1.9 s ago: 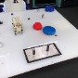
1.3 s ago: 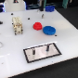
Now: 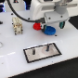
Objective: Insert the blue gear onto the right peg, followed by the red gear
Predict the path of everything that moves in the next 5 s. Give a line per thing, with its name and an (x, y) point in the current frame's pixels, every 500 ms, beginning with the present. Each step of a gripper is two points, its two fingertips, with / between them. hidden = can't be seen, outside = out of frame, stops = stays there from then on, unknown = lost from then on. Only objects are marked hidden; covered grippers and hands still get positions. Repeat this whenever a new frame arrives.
blue gear: (49, 30) (49, 30) (51, 30) (55, 26) (59, 22) (62, 20) (62, 24) (60, 30) (57, 35) (53, 40) (49, 45)
robot gripper: (44, 32)/(61, 28) (43, 34)/(60, 31) (46, 33)/(58, 31) (49, 29)/(61, 27) (52, 25)/(65, 23) (54, 23)/(69, 21) (53, 28)/(70, 25) (51, 34)/(69, 31) (48, 39)/(66, 36) (45, 44)/(62, 41) (41, 49)/(58, 46)

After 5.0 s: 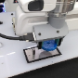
blue gear: (49, 45) (50, 45) (50, 45) (51, 46) (51, 45) (52, 44) (51, 44) (50, 45) (50, 45) (50, 45) (49, 50)
robot gripper: (41, 49)/(58, 46) (42, 49)/(58, 46) (42, 49)/(59, 46) (43, 50)/(59, 47) (43, 49)/(60, 46) (44, 49)/(60, 45) (43, 49)/(59, 45) (42, 49)/(59, 46) (42, 49)/(58, 46) (42, 49)/(58, 46) (41, 54)/(58, 51)

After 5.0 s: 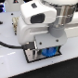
red gear: hidden hidden hidden (38, 26) (38, 26) (38, 26) (38, 26) (39, 26) (41, 23) (44, 20) (48, 20)
robot gripper: (41, 54)/(58, 51) (37, 46)/(60, 43) (32, 35)/(53, 32) (28, 28)/(48, 25) (28, 26)/(47, 24) (29, 29)/(46, 26) (29, 30)/(46, 27) (33, 29)/(45, 27) (36, 26)/(45, 24) (39, 24)/(49, 22) (42, 24)/(53, 22)

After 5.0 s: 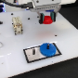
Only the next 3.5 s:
red gear: (48, 20) (52, 25) (52, 33) (52, 40) (52, 43) (52, 40) (50, 40) (49, 44)
robot gripper: (42, 24)/(53, 22) (46, 29)/(57, 27) (46, 37)/(58, 34) (46, 44)/(58, 42) (47, 48)/(59, 45) (47, 44)/(59, 41) (44, 44)/(57, 42) (44, 47)/(56, 45)

